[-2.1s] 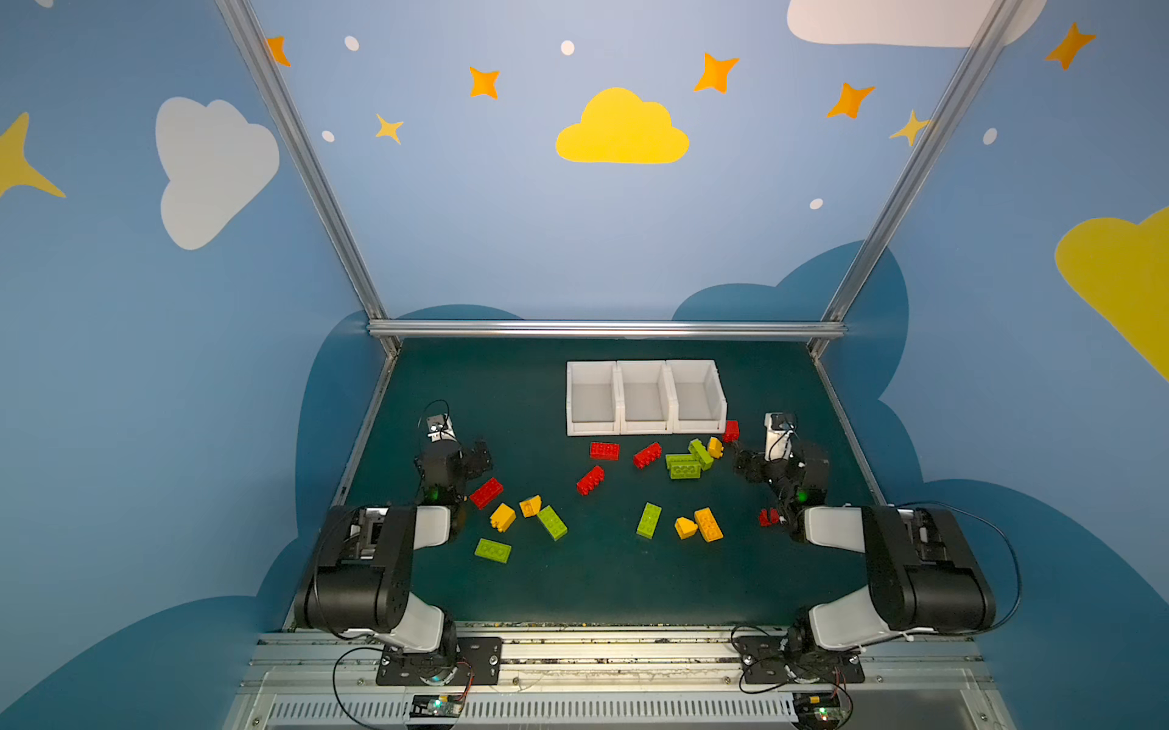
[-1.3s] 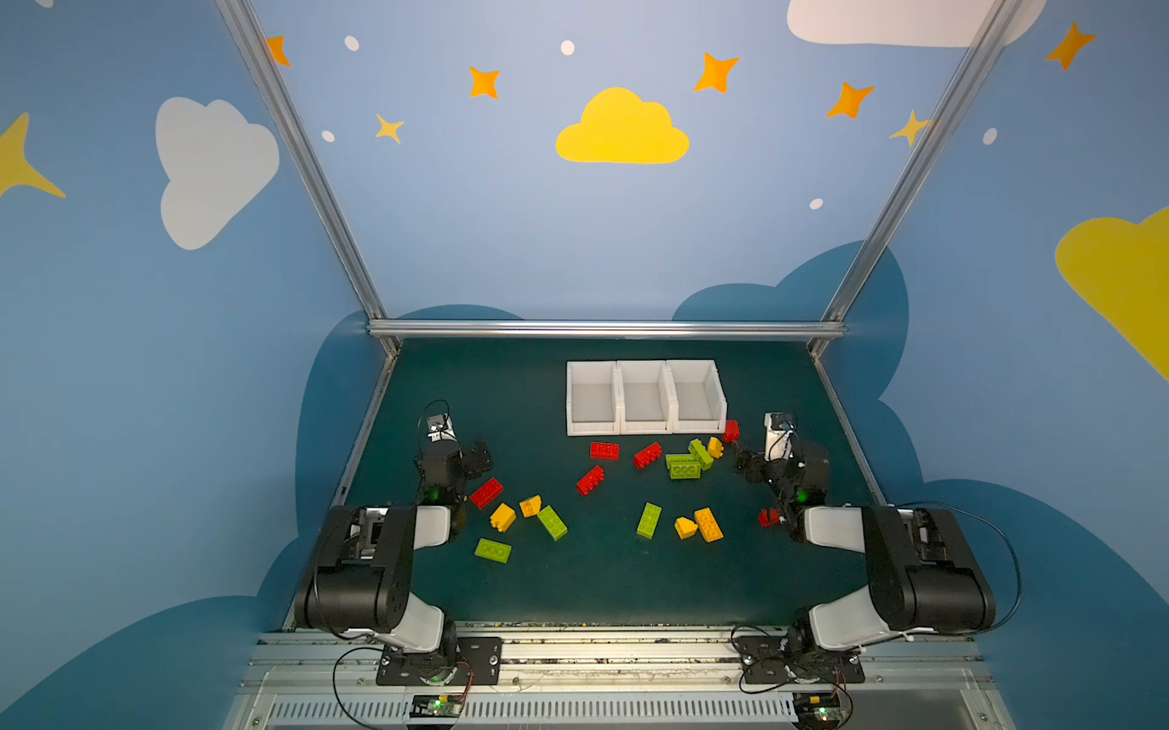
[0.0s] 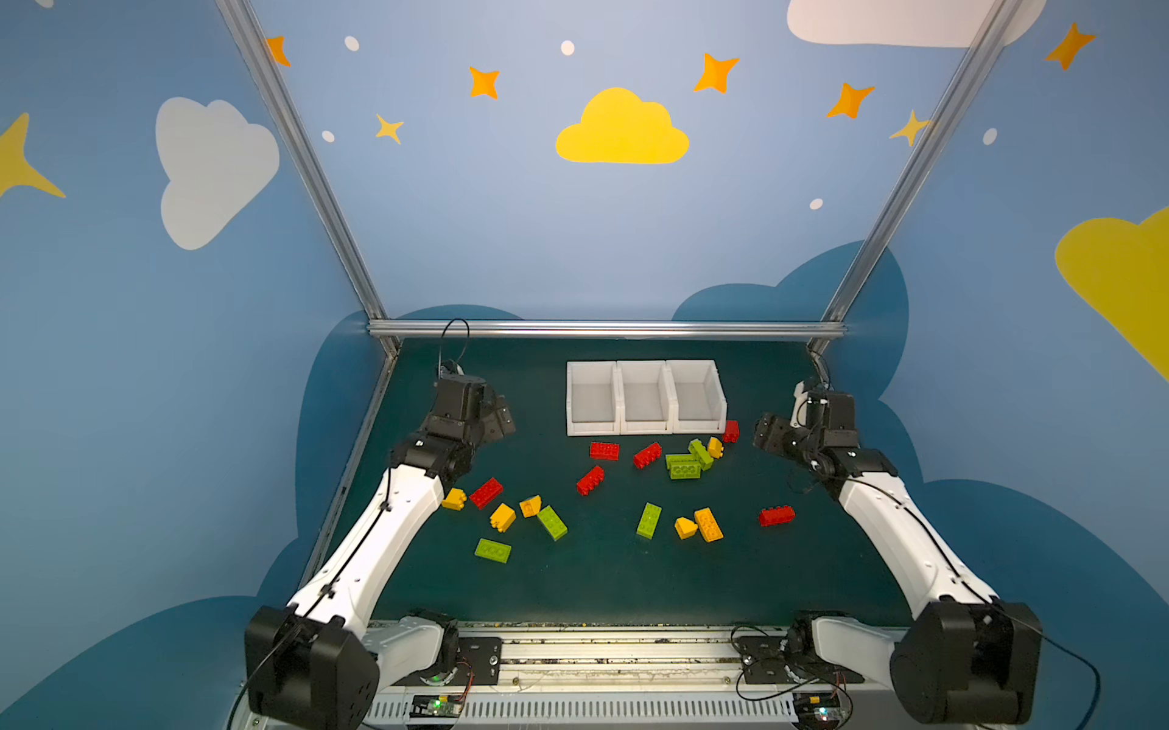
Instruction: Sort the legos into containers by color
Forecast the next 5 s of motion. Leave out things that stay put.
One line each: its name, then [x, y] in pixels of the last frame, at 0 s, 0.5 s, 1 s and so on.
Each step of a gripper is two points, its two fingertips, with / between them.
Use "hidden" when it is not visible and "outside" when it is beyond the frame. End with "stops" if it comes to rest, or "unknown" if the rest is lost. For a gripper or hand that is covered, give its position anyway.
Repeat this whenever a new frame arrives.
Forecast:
red lego brick: [731, 433] [731, 433] [731, 433] hidden [733, 433] [734, 429] [728, 404] [697, 379] [683, 380] stops
left gripper: [504, 400]/[515, 429] [502, 443]/[513, 473] [506, 447]/[517, 478] [508, 447]/[518, 478] [510, 447]/[521, 478] [509, 447]/[520, 477] [509, 446]/[519, 475] [513, 449]/[522, 479] [530, 449]/[534, 481] [570, 447]/[566, 479] [582, 454]/[582, 481]
right gripper: [762, 418]/[754, 445] [743, 423]/[740, 449] [727, 423]/[724, 449] [727, 416]/[726, 440] [727, 415]/[731, 433] [728, 413]/[733, 428] [725, 388]/[728, 404] [698, 364]/[700, 381] [693, 357]/[693, 378] [704, 385]/[701, 410] [708, 420]/[705, 448]

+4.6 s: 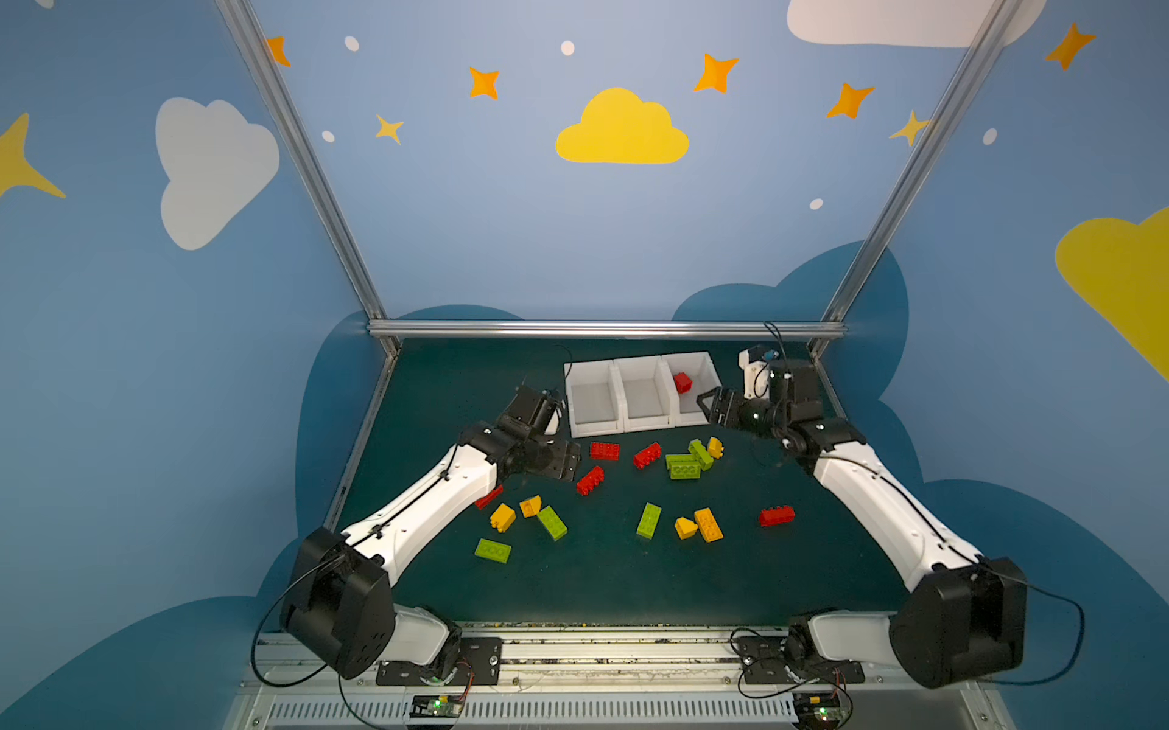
red lego brick: [590, 480] [590, 482] [590, 484] [590, 485] [625, 447] [660, 408] [685, 387] [693, 391] [702, 395] [707, 398] hidden
left gripper: [579, 447]/[574, 478] [583, 456]/[584, 482] [588, 465]/[594, 485] [592, 474]/[605, 489] [626, 435]/[634, 450] [661, 396]/[664, 410] [676, 366]/[676, 383] [663, 350]/[662, 372] [649, 334]/[648, 361] [615, 355]/[616, 385] [550, 430]/[556, 463]
right gripper: [707, 392]/[703, 418] [708, 427]/[706, 455] [709, 462]/[708, 492] [711, 496]/[711, 529] [709, 493]/[709, 526] [708, 489]/[708, 522] [701, 483]/[701, 515] [685, 472]/[685, 502] [669, 461]/[669, 489] [654, 452]/[656, 479] [642, 447]/[648, 470]

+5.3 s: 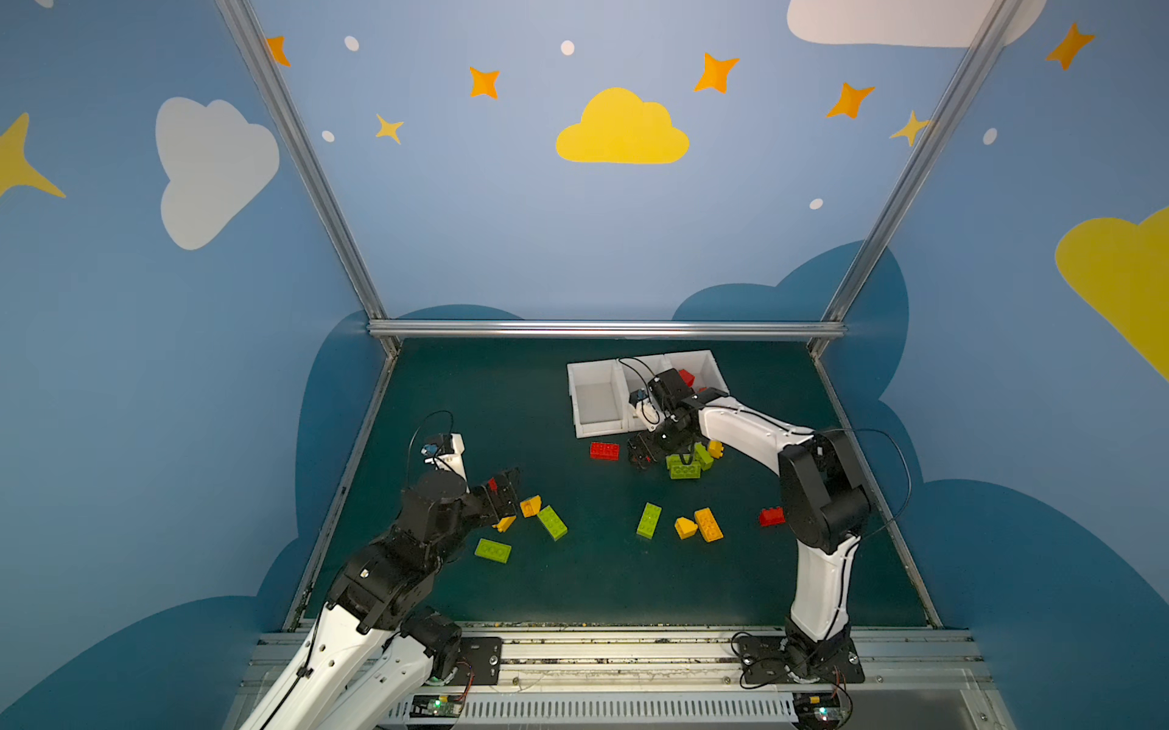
red lego brick: [647, 454] [647, 454] [654, 442] [704, 373] [698, 390] [690, 396] stops
left gripper: [511, 474]/[521, 509] [513, 476]/[522, 509] [510, 476]/[519, 509] [515, 476]/[524, 509] [523, 470]/[531, 504] [557, 454]/[560, 487] [601, 431]/[600, 463] [622, 433]/[618, 461] [619, 442]/[617, 460] [633, 435]/[632, 450] [677, 394]/[677, 409]
right gripper: [634, 443]/[643, 465] [637, 447]/[645, 462] [645, 433]/[652, 447] [700, 364]/[702, 380] [699, 366]/[702, 385] [709, 382]/[708, 406] [733, 419]/[727, 448] [725, 446]/[720, 475] [719, 449]/[715, 480] stops

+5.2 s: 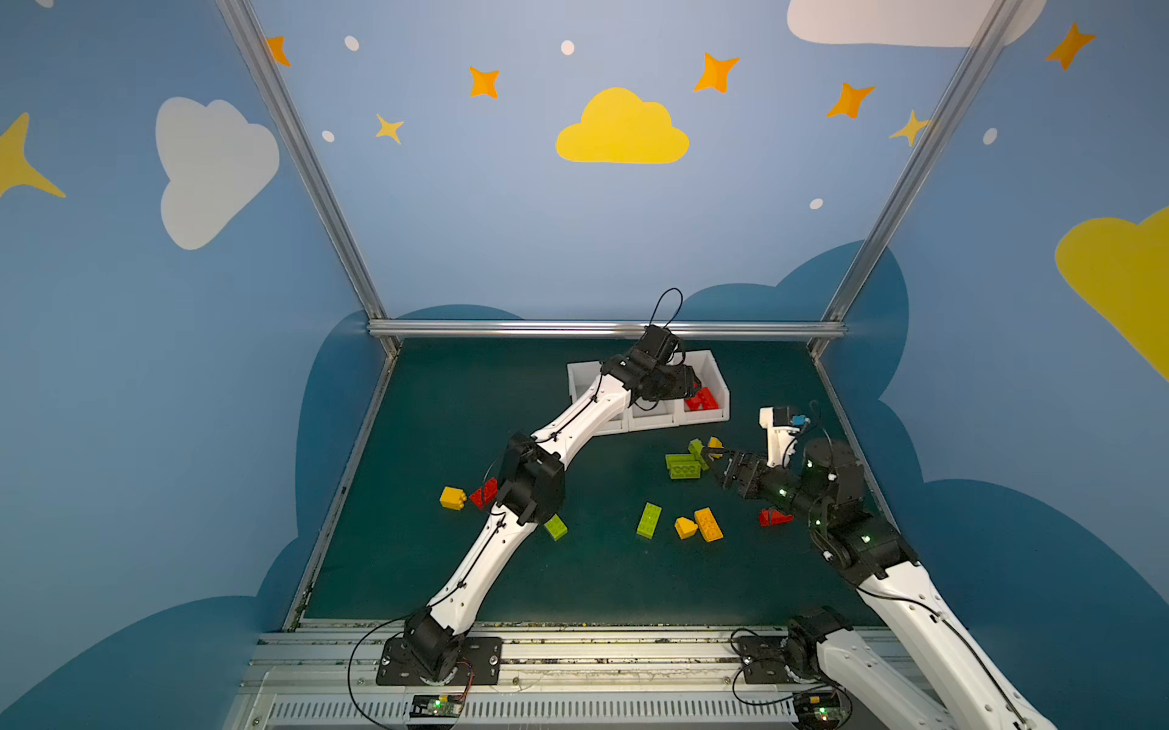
red lego brick: hidden [692, 370] [699, 389] [702, 401] stops
red lego brick: [776, 516] [776, 516] [776, 516] [776, 516] [776, 516] [776, 516] [776, 516] [776, 516] [750, 473] [721, 426] [696, 385]
left gripper: [694, 378]/[694, 392] [696, 361]/[698, 376] [701, 358]/[703, 374] [701, 351]/[703, 369] [676, 369]/[676, 393] [637, 411]/[636, 440] [600, 448]/[598, 483] [575, 464]/[573, 501] [551, 468]/[552, 504] [527, 470]/[531, 506] [504, 472]/[513, 507]
right gripper: [712, 451]/[709, 484] [709, 451]/[705, 484] [711, 452]/[707, 485] [728, 446]/[724, 478] [766, 455]/[757, 483] [776, 476]/[773, 504] [764, 488]/[776, 521] [765, 501]/[778, 522] [741, 459]/[751, 478] [715, 414]/[721, 431] [692, 373]/[695, 390]

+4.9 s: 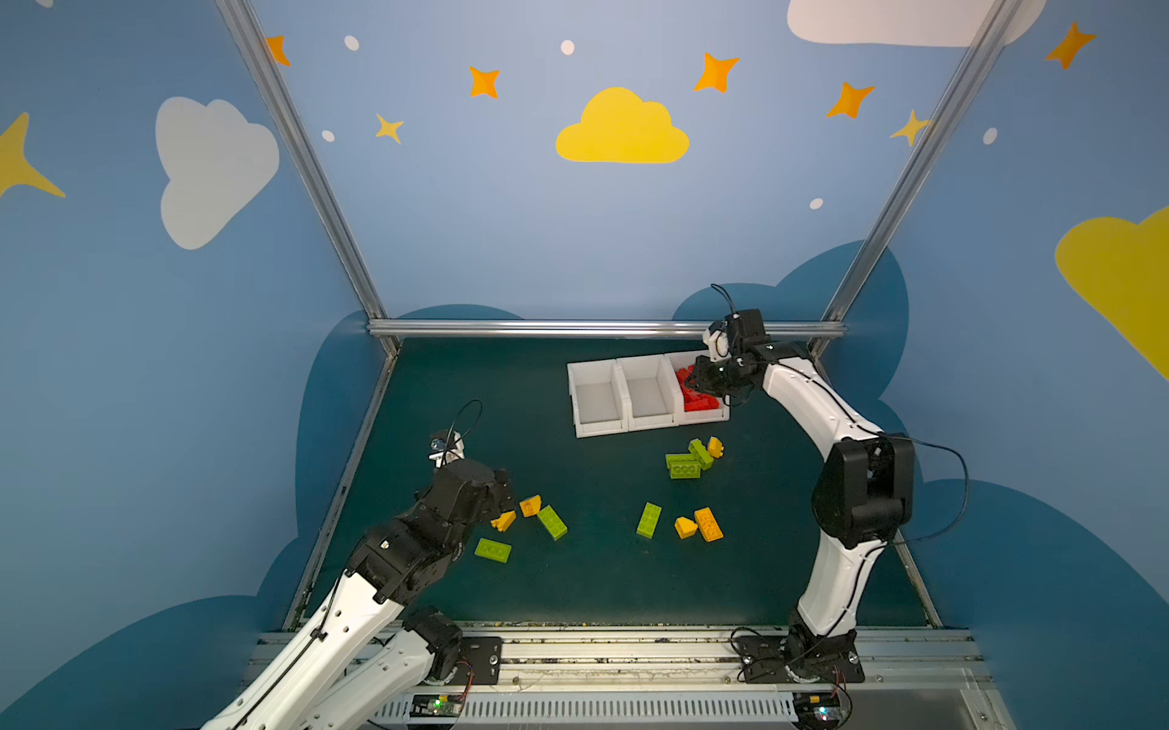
red lego brick: hidden hidden hidden [486, 493] [486, 493] [486, 493] [486, 494] [495, 485] [541, 434] [616, 384] [665, 361]
left gripper: [506, 473]/[513, 507] [495, 471]/[508, 506] [495, 469]/[508, 502] [496, 468]/[508, 495] [497, 470]/[509, 490] [494, 475]/[507, 490] [490, 479]/[503, 492] [496, 471]/[507, 482] [543, 422]/[552, 433] [617, 371]/[624, 383] [666, 348]/[671, 361]
right gripper: [692, 374]/[696, 391] [689, 369]/[692, 385] [692, 361]/[694, 383] [680, 391]/[682, 417] [663, 437]/[666, 465] [656, 457]/[660, 485] [653, 461]/[658, 488] [653, 460]/[658, 488] [667, 457]/[670, 487] [685, 458]/[688, 491] [682, 458]/[686, 491]

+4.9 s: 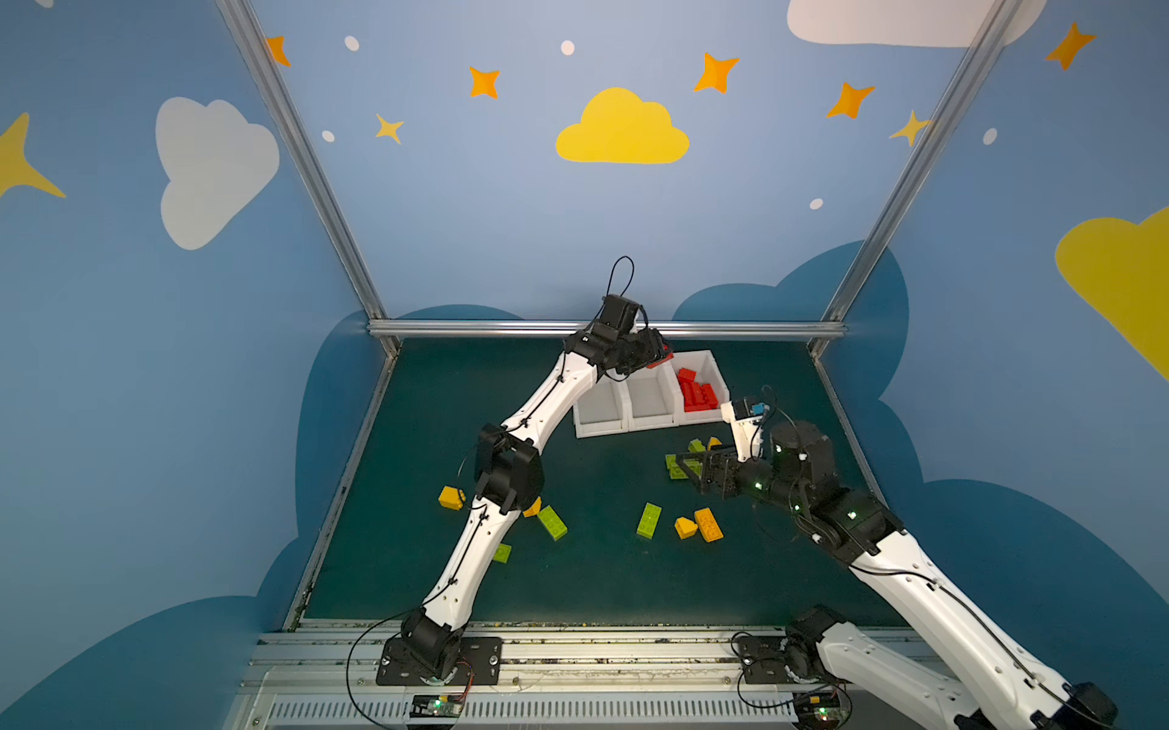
red lego brick: [659, 358] [689, 372] [698, 383] [699, 389] [700, 391] [700, 391] [700, 391] [700, 391] hidden [700, 391] [700, 391]
left gripper: [659, 345]/[665, 358] [690, 361]/[694, 374] [694, 350]/[700, 366] [690, 338]/[694, 357] [662, 340]/[663, 366] [602, 403]/[604, 433] [550, 469]/[552, 502] [548, 469]/[550, 504] [546, 473]/[550, 507] [543, 489]/[545, 523] [543, 493]/[544, 526]
right gripper: [683, 458]/[687, 491] [678, 456]/[681, 489] [681, 458]/[685, 491] [685, 457]/[689, 489] [689, 456]/[690, 488] [682, 458]/[683, 486] [667, 456]/[669, 480] [670, 462]/[672, 478] [667, 436]/[669, 453] [644, 386]/[646, 401] [639, 374]/[641, 389]

